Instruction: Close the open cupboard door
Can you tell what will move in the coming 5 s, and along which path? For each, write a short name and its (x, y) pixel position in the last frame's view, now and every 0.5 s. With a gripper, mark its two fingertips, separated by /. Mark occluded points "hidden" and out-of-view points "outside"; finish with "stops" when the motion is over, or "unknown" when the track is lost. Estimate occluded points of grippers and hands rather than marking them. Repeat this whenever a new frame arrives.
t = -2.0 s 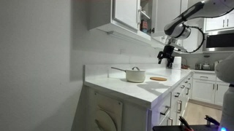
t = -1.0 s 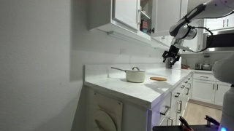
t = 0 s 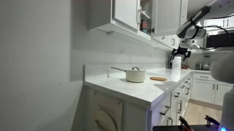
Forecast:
gripper: (183, 61)/(173, 59) (191, 57)/(181, 56) (201, 54)/(190, 53) (203, 50)/(195, 50) (203, 46)/(195, 46) (202, 41)/(195, 42) (203, 34)/(195, 35) (202, 30)/(193, 31) (204, 25)/(195, 28) (202, 25)/(192, 27) (195, 22)/(188, 23)

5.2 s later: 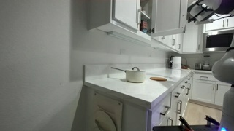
white cupboard door: (170, 17) (170, 17) (169, 17) (169, 17) (169, 17) (167, 16) (165, 16) (159, 15) (153, 16) (149, 16) (148, 17)
gripper: (194, 21)/(189, 22) (190, 25)/(189, 25) (185, 27)/(185, 27) (184, 27)/(184, 27) (184, 27)/(184, 27) (182, 25)/(182, 25) (177, 24)/(177, 24) (167, 23)/(167, 23) (149, 32)/(149, 32) (142, 45)/(141, 44) (151, 45)/(148, 44)

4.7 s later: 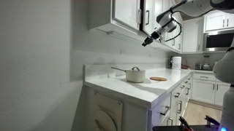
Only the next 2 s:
gripper: (144, 46)/(143, 45) (154, 44)/(150, 43) (159, 41)/(155, 40) (164, 41)/(159, 39) (164, 41)/(159, 40)

